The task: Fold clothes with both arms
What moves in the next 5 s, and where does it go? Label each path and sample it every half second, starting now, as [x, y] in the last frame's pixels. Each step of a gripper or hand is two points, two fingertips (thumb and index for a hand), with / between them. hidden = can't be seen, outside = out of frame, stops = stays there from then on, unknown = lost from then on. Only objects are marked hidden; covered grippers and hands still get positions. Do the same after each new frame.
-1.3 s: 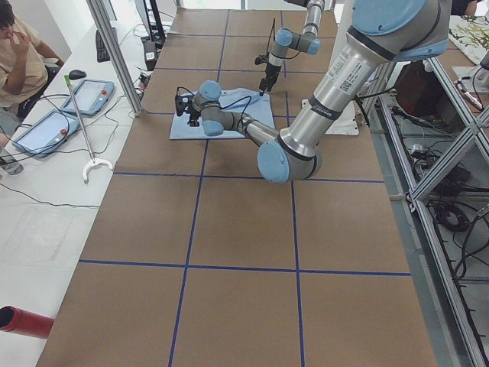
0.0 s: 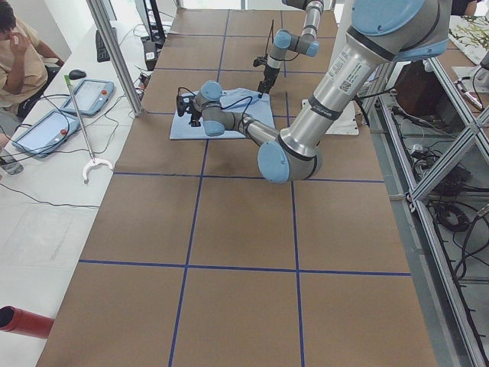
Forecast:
robot's left gripper: [191, 124]/[190, 114] [191, 123]/[190, 113] [192, 123]/[190, 113] [203, 119]/[201, 109] [246, 123]/[242, 113] [271, 131]/[265, 122] [275, 133]/[269, 125] [277, 135]/[271, 127] [279, 136]/[273, 128] [278, 135]/[274, 130] [276, 131]/[276, 131]

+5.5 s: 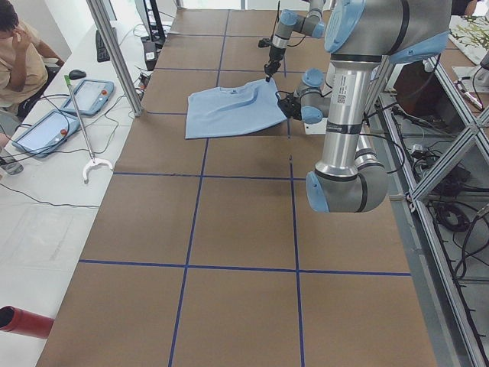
light blue shirt: [235, 111] [239, 109] [243, 107] [230, 113] [228, 114] [225, 115] [222, 115] stops
seated person's hand: [16, 35]/[13, 29] [16, 35]/[13, 29] [16, 35]/[13, 29] [16, 35]/[13, 29] [16, 35]/[13, 29] [20, 38]/[19, 33] [25, 41]/[27, 37] [31, 44]/[35, 42] [34, 45]/[40, 43] [32, 42]/[37, 39] [18, 31]/[17, 25]
robot's left gripper: [287, 119]/[287, 119] [297, 95]/[297, 95] [273, 89]/[273, 88] [244, 100]/[243, 100] [226, 106]/[226, 106] [218, 112]/[218, 112] [202, 125]/[202, 123] [184, 138]/[182, 128] [185, 140]/[186, 124] [168, 177]/[179, 158] [163, 218]/[177, 197]
robot's right gripper: [267, 82]/[268, 82] [268, 68]/[268, 68] [240, 65]/[241, 65] [223, 74]/[223, 74] [214, 80]/[214, 80] [207, 83]/[208, 83] [199, 90]/[200, 90] [179, 83]/[187, 80] [180, 56]/[189, 52] [194, 18]/[198, 12] [218, 7]/[220, 1]

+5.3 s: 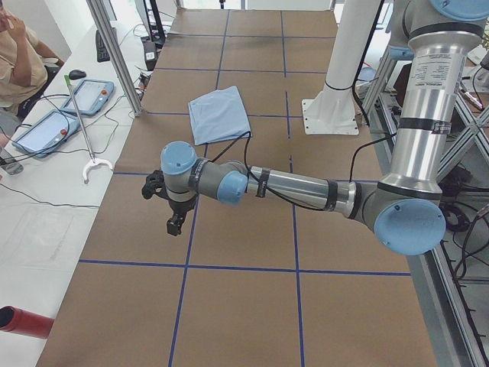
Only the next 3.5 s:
robot's left gripper: [177, 231]/[190, 208] [187, 235]/[198, 212] [193, 236]/[201, 211] [193, 230]/[201, 205] [190, 219]/[200, 196] [191, 218]/[201, 194] [195, 231]/[204, 207] [193, 245]/[201, 220]

